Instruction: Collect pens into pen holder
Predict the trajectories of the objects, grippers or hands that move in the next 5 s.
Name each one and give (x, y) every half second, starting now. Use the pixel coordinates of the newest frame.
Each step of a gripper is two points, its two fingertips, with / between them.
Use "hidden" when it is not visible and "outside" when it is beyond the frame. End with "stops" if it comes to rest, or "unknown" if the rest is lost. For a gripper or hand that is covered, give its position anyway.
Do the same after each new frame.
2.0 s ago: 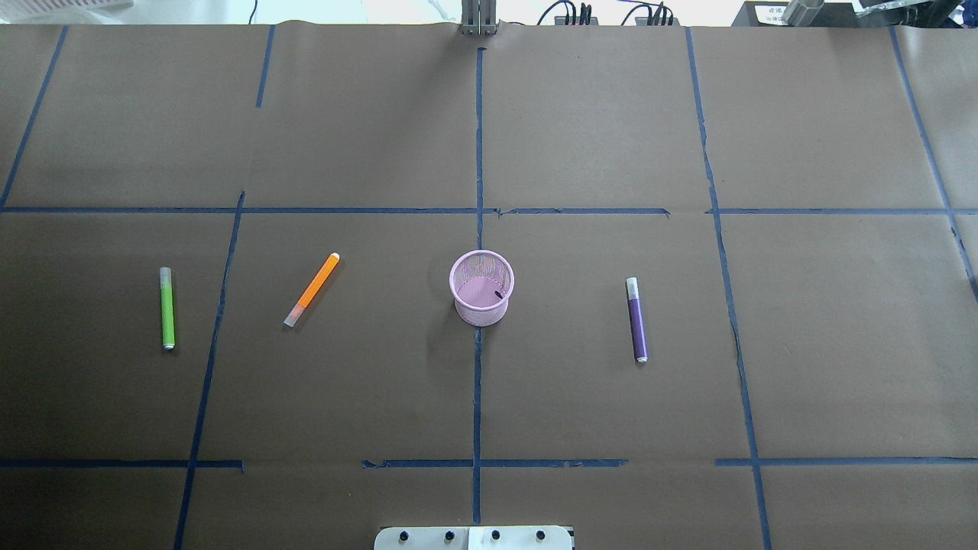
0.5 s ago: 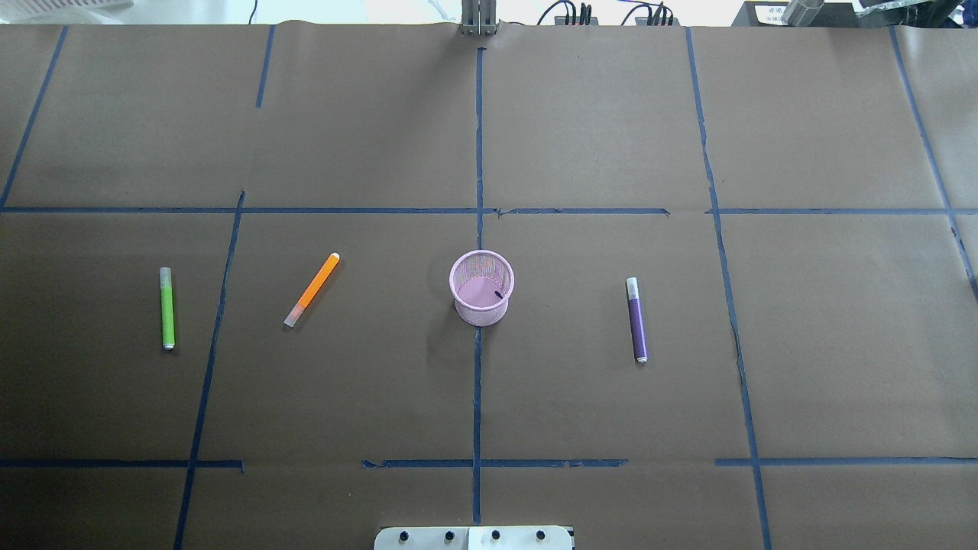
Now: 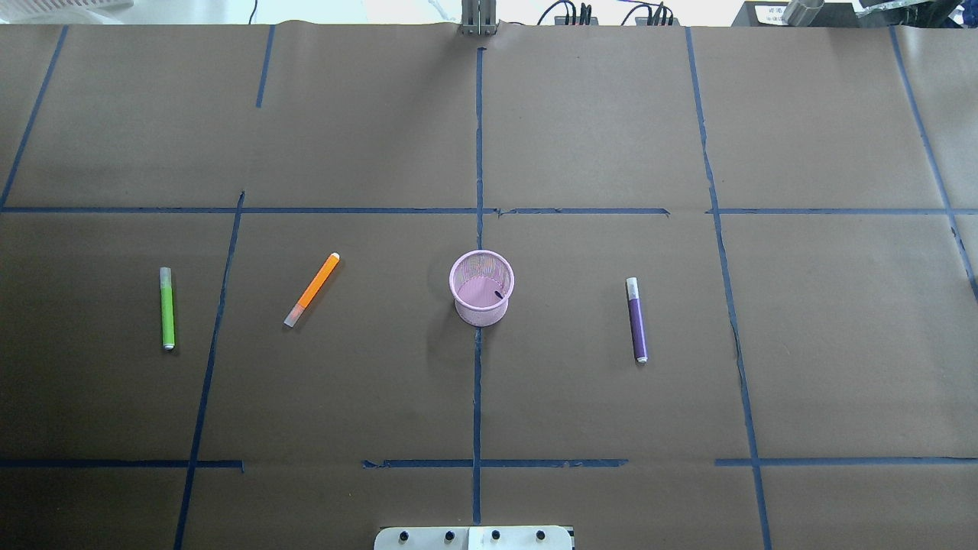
robot's left gripper: outside outside outside/(31, 209) (48, 222)/(107, 226) (109, 265)/(169, 261) (132, 288)/(190, 282) (131, 293)/(189, 288) (132, 295)/(189, 290) (138, 295)/(194, 290) (141, 294)/(197, 289) (156, 295)/(191, 291)

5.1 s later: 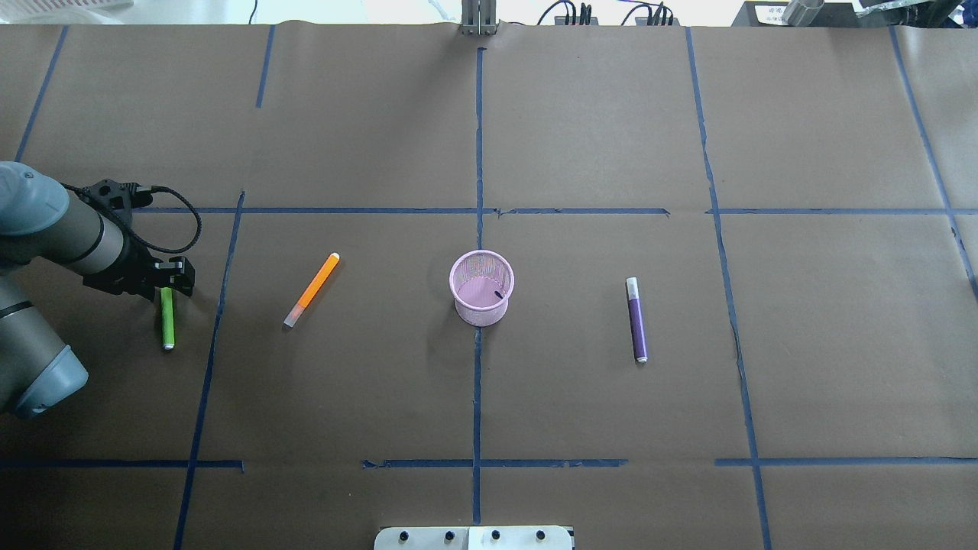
green pen: (167, 309) (170, 307) (175, 294) (222, 238) (291, 208) (360, 206) (429, 203) (478, 218) (484, 239) (486, 257) (487, 277)
robot's left gripper: (156, 295)/(190, 292) (170, 293)/(180, 293) (174, 280)/(185, 279) (210, 224)/(221, 224) (309, 146)/(319, 148) (380, 155)/(390, 159) (431, 180)/(440, 185) (479, 198)/(488, 203) (484, 220)/(493, 224) (473, 225)/(495, 236) (459, 209)/(508, 233)

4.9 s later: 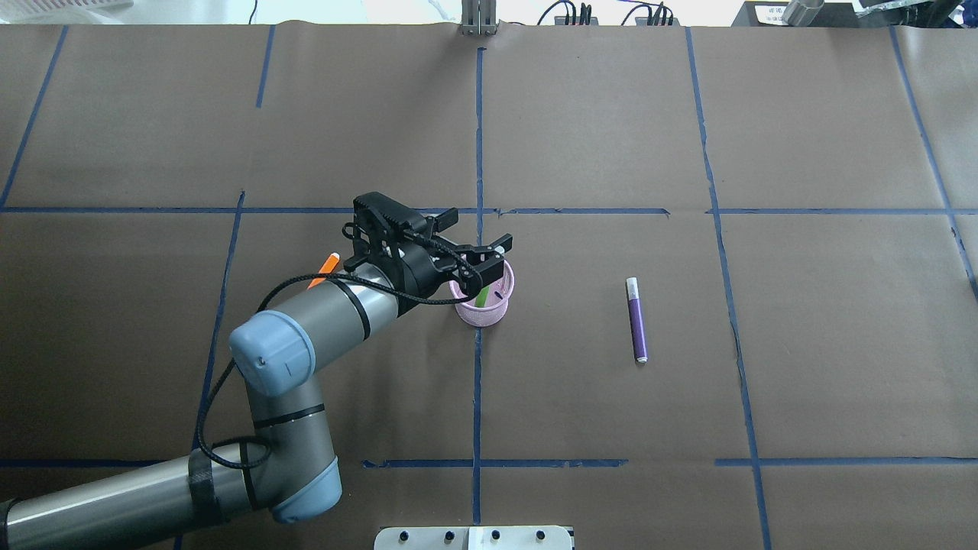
yellow pen: hidden hidden hidden hidden hidden hidden hidden hidden hidden (897, 110) (778, 122)
robot's left gripper: (459, 214)/(508, 238) (430, 176)/(483, 202) (386, 174)/(440, 200) (382, 176)/(435, 202) (381, 176)/(434, 203) (375, 180)/(428, 206) (373, 181)/(426, 207) (372, 182)/(424, 207) (343, 192)/(395, 217) (305, 208)/(357, 228) (298, 214)/(349, 234)
robot's right gripper: outside outside outside outside outside outside outside outside outside (961, 94)/(970, 95) (773, 76)/(781, 76)

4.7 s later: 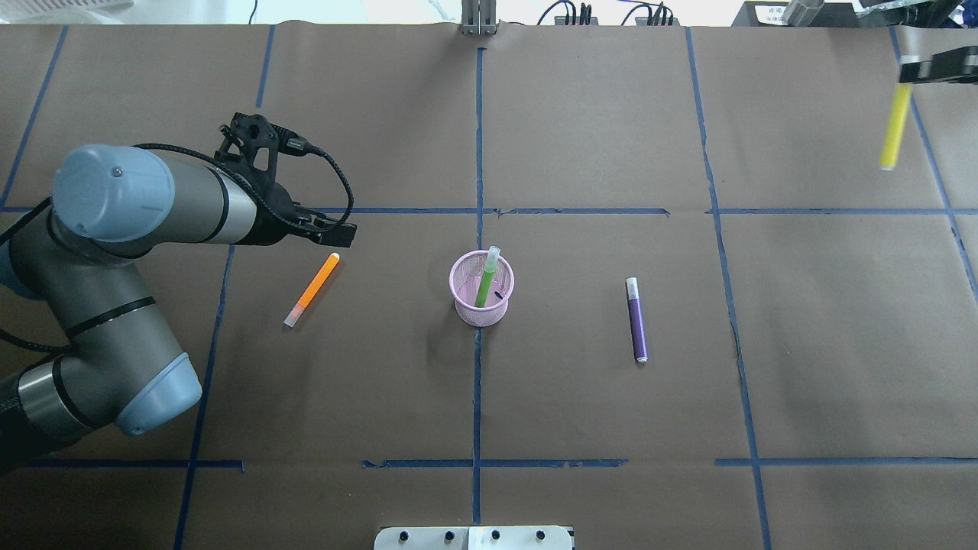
yellow pen: (897, 110) (668, 133) (526, 213) (479, 233) (478, 242) (474, 258) (470, 273) (466, 286) stops
robot's left gripper: (301, 211)/(352, 232) (298, 216)/(349, 236) (298, 221)/(348, 240) (292, 225)/(342, 244) (290, 227)/(340, 246) (289, 228)/(339, 247) (289, 228)/(339, 247) (292, 230)/(342, 249) (300, 250)/(349, 268) (302, 253)/(352, 269) (308, 253)/(357, 266)
robot's right gripper: (891, 73)/(899, 74) (672, 97)/(681, 96) (529, 176)/(538, 174) (474, 203)/(485, 200) (472, 214)/(482, 211) (473, 231)/(483, 227) (459, 246)/(496, 233) (469, 236)/(529, 214) (567, 225)/(630, 209) (642, 203)/(708, 198) (655, 200)/(721, 197)

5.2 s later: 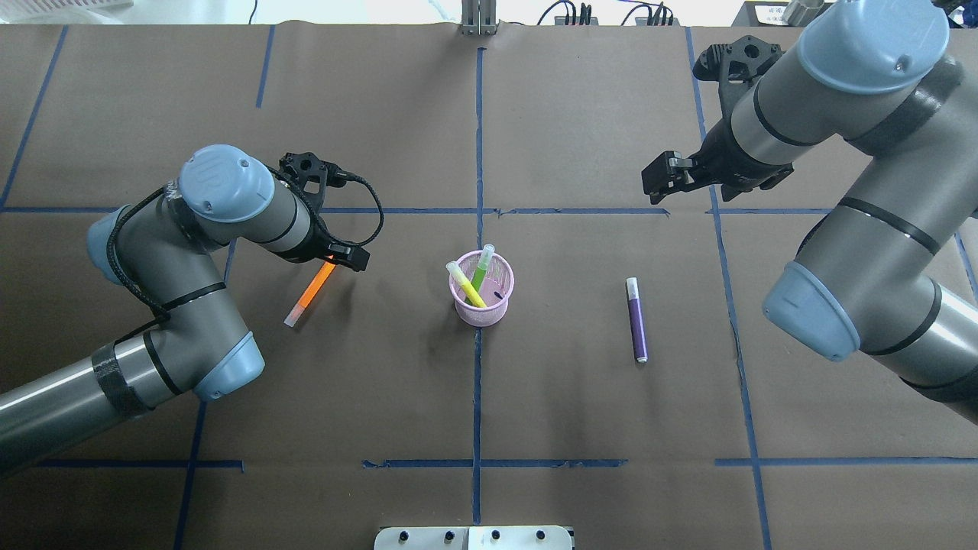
orange pen: (312, 290) (312, 290) (312, 290) (312, 290) (312, 290) (319, 295) (333, 280) (372, 257) (413, 234) (442, 227) (460, 234)
robot's left gripper: (308, 253)/(357, 266) (308, 259)/(355, 272) (307, 262)/(353, 275) (308, 264)/(349, 276) (314, 268)/(341, 276) (325, 273)/(334, 276) (339, 256)/(349, 259) (375, 197)/(386, 199) (417, 176)/(428, 179) (446, 199)/(456, 202) (470, 195)/(480, 198)
robot's right gripper: (655, 198)/(720, 195) (654, 198)/(720, 195) (654, 198)/(720, 195) (654, 198)/(720, 195) (655, 197)/(721, 194) (656, 196)/(722, 194) (664, 199)/(729, 198) (695, 198)/(761, 202) (704, 204)/(768, 211) (702, 207)/(767, 212) (698, 211)/(763, 215)

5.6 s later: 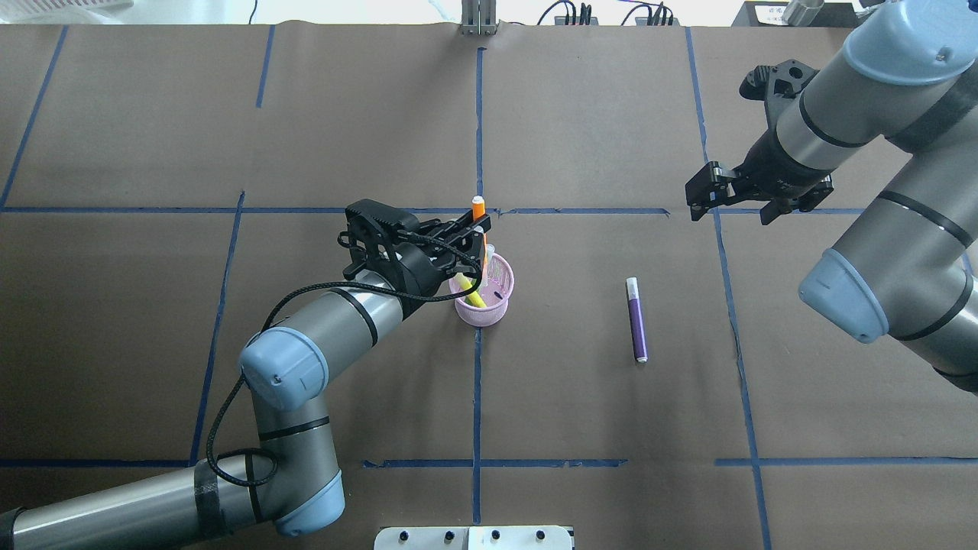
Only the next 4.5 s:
orange pen: (481, 243) (477, 272) (474, 284) stops
robot's left gripper: (478, 217)/(488, 220) (481, 229)/(496, 234) (468, 220)/(515, 236) (456, 197)/(510, 216) (402, 172)/(461, 191) (327, 161)/(384, 178) (316, 161)/(373, 178) stops
robot's right gripper: (696, 216)/(760, 219) (695, 217)/(759, 220) (687, 226)/(750, 228) (661, 255)/(723, 250) (629, 280)/(687, 275) (623, 290)/(678, 287) (619, 294)/(674, 291) (615, 296)/(669, 293) (613, 301)/(665, 298) (625, 303)/(648, 302)

